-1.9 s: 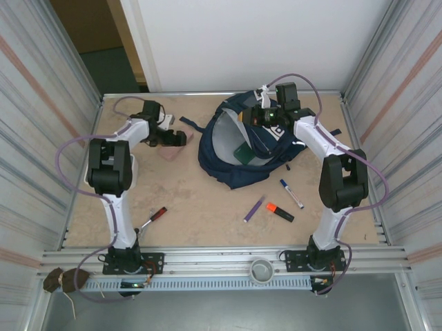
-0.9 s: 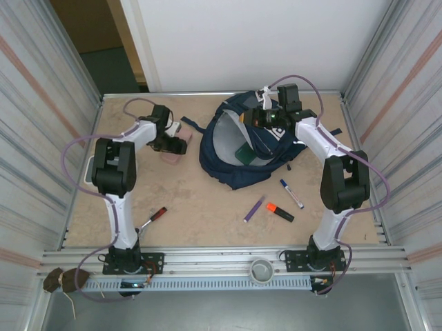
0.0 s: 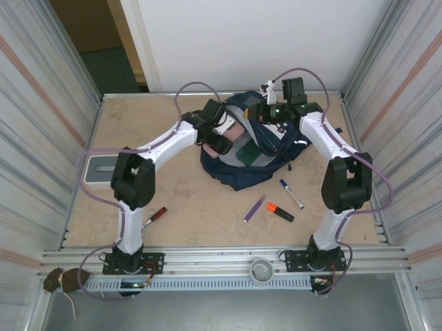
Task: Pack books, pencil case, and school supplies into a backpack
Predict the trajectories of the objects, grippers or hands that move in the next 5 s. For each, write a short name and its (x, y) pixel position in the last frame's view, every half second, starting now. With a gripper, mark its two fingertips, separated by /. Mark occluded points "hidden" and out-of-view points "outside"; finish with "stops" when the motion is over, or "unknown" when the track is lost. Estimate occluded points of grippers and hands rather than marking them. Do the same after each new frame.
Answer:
navy blue backpack: (250, 141) (250, 141) (250, 141) (251, 141) (253, 140) (255, 139) (255, 138) (237, 137) (219, 137) (231, 138) (230, 136)
pink pencil case: (224, 139) (231, 139) (231, 139) (233, 139) hidden hidden hidden hidden hidden hidden hidden
left gripper: (229, 149)/(210, 137) (234, 153)/(214, 144) (229, 163)/(209, 155) (240, 152)/(219, 148) (229, 148)/(211, 145) (218, 144)/(203, 142) (224, 144)/(207, 142) (225, 153)/(205, 150) (229, 168)/(209, 163) (239, 172)/(222, 163) (218, 166)/(210, 163)
right gripper: (244, 112)/(244, 115) (243, 113)/(243, 117) (243, 113)/(243, 117) (242, 115)/(242, 119) (250, 127)/(257, 130) (257, 138)/(271, 141) (266, 131)/(281, 138) (252, 118)/(268, 126) (235, 106)/(250, 113) (255, 110)/(268, 117) (260, 132)/(267, 136)

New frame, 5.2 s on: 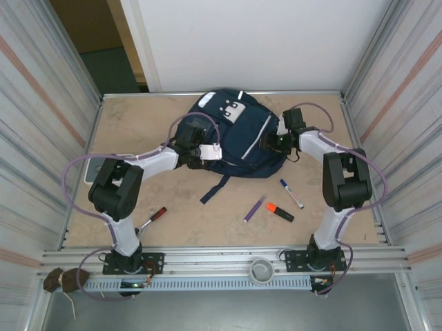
navy blue backpack: (230, 135) (231, 133) (232, 130) (229, 130) (220, 134) (218, 137) stops
right gripper: (262, 141)/(266, 143) (262, 137)/(266, 139) (263, 132)/(267, 134) (260, 124)/(264, 127) (247, 119)/(254, 121) (230, 153)/(246, 151) (214, 169)/(229, 165) (212, 165)/(224, 160) (215, 160)/(222, 158) (218, 159)/(222, 157) (232, 157)/(236, 156)

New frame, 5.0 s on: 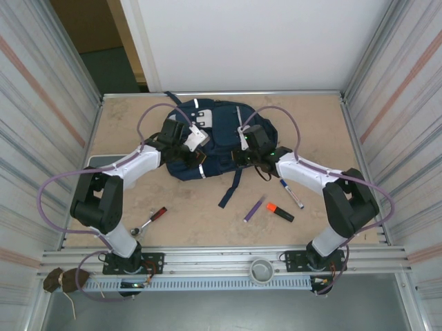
navy blue backpack: (220, 139) (220, 139) (220, 139) (220, 139) (218, 139) (213, 140) (211, 141) (206, 141) (202, 141) stops
left gripper: (203, 161)/(199, 158) (201, 161)/(197, 158) (201, 161)/(197, 158) (201, 161)/(197, 158) (206, 163)/(200, 159) (218, 167)/(207, 162) (223, 168)/(216, 165) (206, 165)/(201, 163) (215, 170)/(211, 168) (223, 168)/(219, 167) (225, 165)/(221, 164)
right gripper: (232, 157)/(236, 156) (237, 159)/(241, 157) (236, 159)/(240, 157) (237, 159)/(242, 157) (246, 160)/(252, 158) (244, 162)/(252, 162) (243, 165)/(252, 165) (248, 161)/(257, 162) (247, 160)/(256, 161) (244, 159)/(254, 161) (241, 160)/(250, 161)

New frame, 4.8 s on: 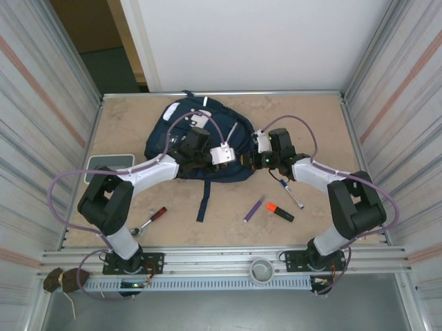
navy blue backpack: (201, 141) (201, 141) (200, 142) (199, 144) (201, 145) (203, 146) (203, 148) (204, 150) (206, 151) (205, 152) (202, 154)
left gripper: (225, 165)/(221, 164) (225, 165)/(221, 163) (225, 168)/(221, 166) (225, 171)/(220, 169) (222, 170)/(217, 167) (212, 167)/(208, 165) (219, 169)/(215, 166) (221, 167)/(216, 165) (212, 169)/(208, 167) (224, 169)/(220, 167) (209, 168)/(204, 165)
right gripper: (242, 160)/(251, 161) (239, 159)/(249, 161) (238, 161)/(247, 163) (236, 162)/(245, 164) (238, 163)/(247, 165) (243, 160)/(251, 163) (241, 160)/(249, 163) (242, 161)/(249, 163) (243, 160)/(249, 163) (239, 161)/(247, 164) (246, 152)/(251, 154)

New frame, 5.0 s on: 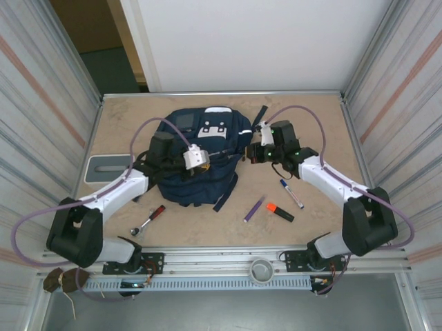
navy blue backpack: (202, 154) (201, 155) (201, 155) (201, 156) (201, 156) (201, 157) (203, 158) (203, 158) (210, 157) (223, 144) (224, 137)
left gripper: (209, 168)/(204, 165) (207, 168)/(202, 165) (207, 168)/(203, 166) (208, 168)/(204, 166) (209, 168)/(204, 166) (209, 168)/(205, 166) (209, 170)/(205, 168) (209, 170)/(205, 168) (216, 170)/(212, 168) (207, 158)/(203, 155) (196, 147)/(188, 144)
right gripper: (246, 152)/(251, 154) (244, 155)/(251, 155) (240, 157)/(246, 156) (235, 159)/(241, 157) (230, 161)/(237, 158) (235, 153)/(242, 151) (245, 146)/(252, 146) (246, 132)/(255, 131) (260, 137)/(264, 137) (264, 148)/(268, 149) (254, 154)/(262, 156)

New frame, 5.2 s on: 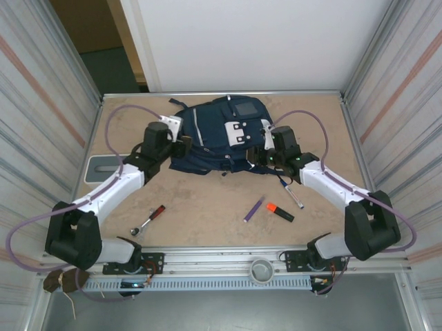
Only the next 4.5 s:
left gripper: (191, 143)/(181, 140) (228, 161)/(214, 158) (222, 161)/(210, 157) (213, 168)/(203, 162) (209, 169)/(199, 164) (203, 164)/(196, 161) (199, 160)/(195, 158) (212, 162)/(208, 160) (218, 164)/(214, 162) (220, 166)/(215, 163)
right gripper: (247, 156)/(257, 157) (238, 157)/(251, 158) (239, 155)/(251, 157) (239, 156)/(251, 157) (240, 156)/(251, 157) (244, 153)/(252, 153) (247, 147)/(252, 147) (242, 140)/(249, 140) (236, 140)/(245, 141) (229, 144)/(241, 147)

